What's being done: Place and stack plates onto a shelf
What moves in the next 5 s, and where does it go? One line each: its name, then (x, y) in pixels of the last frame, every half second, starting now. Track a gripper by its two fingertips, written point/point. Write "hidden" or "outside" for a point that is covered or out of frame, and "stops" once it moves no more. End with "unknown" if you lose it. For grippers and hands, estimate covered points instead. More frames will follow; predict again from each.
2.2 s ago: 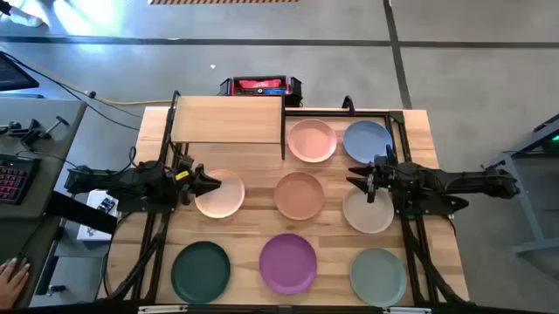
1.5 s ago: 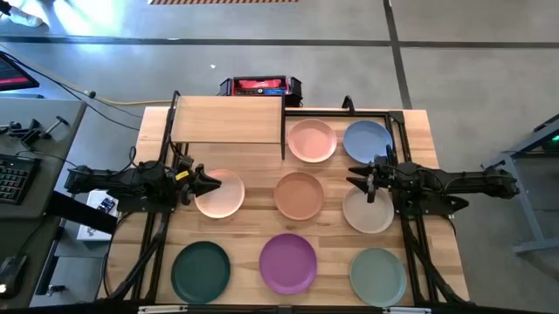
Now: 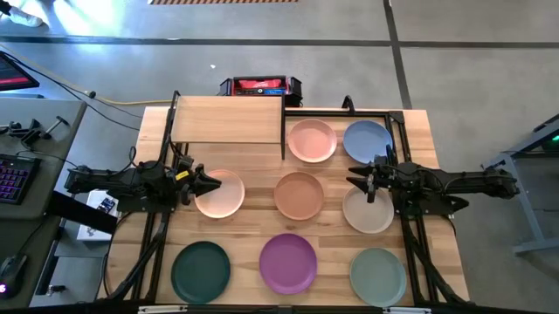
robot's left gripper: (221, 184)/(220, 187) (222, 183)/(221, 185) (222, 181)/(221, 183) (220, 167)/(220, 169) (219, 164)/(219, 166) (216, 159)/(216, 161) (197, 140)/(195, 142) (201, 132)/(201, 135) (202, 123)/(202, 126) (214, 129)/(215, 133) (219, 132)/(220, 135)
robot's right gripper: (346, 178)/(348, 170) (346, 178)/(348, 170) (346, 178)/(348, 170) (346, 178)/(348, 170) (347, 170)/(350, 164) (347, 168)/(350, 162) (368, 144)/(368, 137) (377, 124)/(384, 116) (373, 117)/(383, 108) (367, 133)/(375, 126) (364, 149)/(372, 142)

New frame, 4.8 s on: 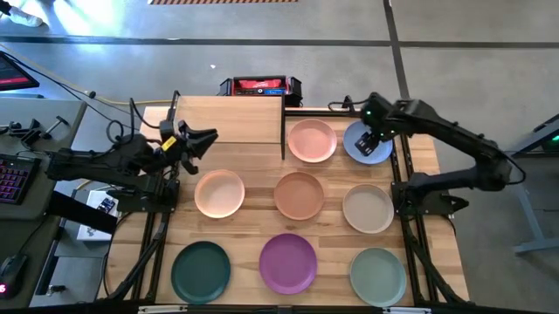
blue plate: (368, 142) (368, 142) (368, 142) (368, 142) (368, 142) (369, 141) (371, 139) (370, 137) (368, 132) (357, 117) (346, 103)
robot's left gripper: (218, 131)/(218, 134) (219, 132)/(220, 135) (219, 132)/(220, 135) (219, 132)/(220, 135) (219, 132)/(220, 135) (219, 132)/(220, 135) (220, 133)/(221, 137) (222, 136)/(223, 139) (222, 138)/(223, 141) (226, 146)/(227, 150) (229, 148)/(230, 152)
robot's right gripper: (366, 141)/(374, 135) (362, 157)/(369, 151) (355, 165)/(361, 158) (355, 165)/(361, 157) (357, 162)/(360, 159) (360, 161)/(360, 161) (361, 158)/(361, 158) (357, 155)/(357, 155) (355, 150)/(355, 150) (345, 135)/(345, 135) (343, 126)/(343, 126)

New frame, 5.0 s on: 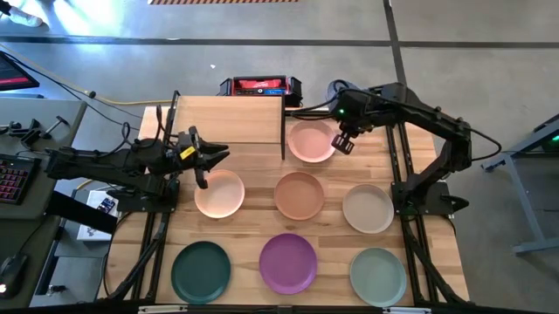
blue plate: (346, 103) (324, 104) (302, 115) (285, 116) (270, 106) (256, 99) (246, 113) (247, 112) (249, 111) (252, 113) (252, 115)
robot's left gripper: (229, 148)/(230, 152) (230, 146)/(233, 153) (232, 138)/(235, 141) (237, 143)/(240, 145) (237, 138)/(238, 140) (234, 134)/(234, 136) (219, 127)/(217, 131) stops
robot's right gripper: (343, 126)/(343, 126) (330, 128)/(330, 128) (313, 144)/(313, 144) (300, 154)/(300, 154) (283, 134)/(283, 134) (268, 126)/(268, 126) (260, 137)/(260, 137) (264, 133)/(264, 133) stops

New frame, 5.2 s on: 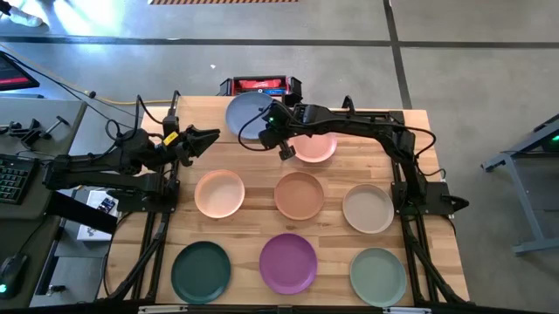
robot's left gripper: (220, 131)/(219, 134) (220, 131)/(219, 134) (227, 149)/(227, 154) (228, 185)/(227, 190) (219, 208)/(218, 215) (213, 225)/(212, 233) (209, 237)/(209, 244) (205, 242)/(204, 249) stops
robot's right gripper: (267, 136)/(267, 135) (269, 134)/(268, 131) (279, 141)/(279, 139) (293, 162)/(292, 159) (292, 168)/(292, 166) stops

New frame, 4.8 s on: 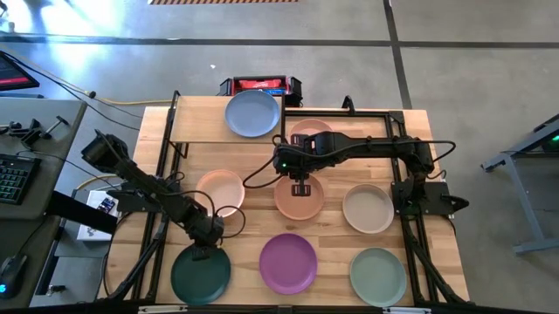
dark green plate: (201, 274) (204, 274) (210, 273) (223, 256) (244, 224) (253, 203) (258, 194) (262, 185) (264, 184) (264, 185) (267, 189)
robot's left gripper: (206, 241)/(206, 249) (206, 245)/(206, 247) (206, 245)/(206, 245) (209, 236)/(209, 236) (223, 212)/(223, 212) (232, 192)/(232, 192) (236, 180)/(236, 180) (239, 176)/(239, 176) (239, 176)/(239, 176) (239, 176)/(239, 177) (242, 174)/(245, 176)
robot's right gripper: (292, 170)/(292, 168) (292, 170)/(292, 168) (292, 172)/(292, 166) (282, 181)/(285, 174) (276, 177)/(280, 170) (275, 175)/(280, 168) (278, 174)/(282, 167) (280, 171)/(281, 168) stops

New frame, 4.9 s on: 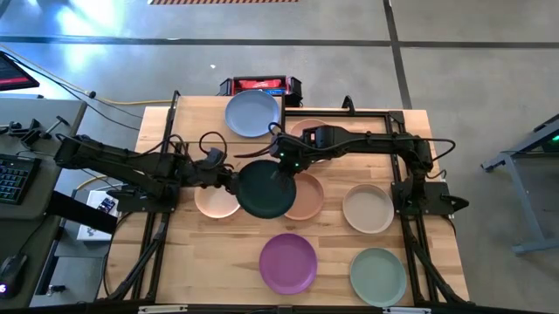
dark green plate: (266, 189) (270, 190) (270, 189) (269, 188) (263, 184) (262, 174) (264, 159) (268, 132) (274, 101) (271, 89) (258, 93)
robot's left gripper: (242, 174)/(245, 176) (238, 167)/(241, 169) (234, 161)/(237, 164) (230, 157)/(232, 159) (227, 153)/(230, 157) (227, 153)/(230, 157) (226, 151)/(229, 154) (224, 140)/(228, 144) stops
robot's right gripper: (281, 170)/(281, 170) (285, 171)/(285, 171) (284, 170)/(284, 170) (284, 168)/(284, 168) (280, 165)/(280, 165) (279, 156)/(279, 156) (282, 144)/(282, 144) (285, 113)/(285, 113) (293, 83)/(293, 83) (295, 77)/(295, 77) (286, 80)/(286, 80)

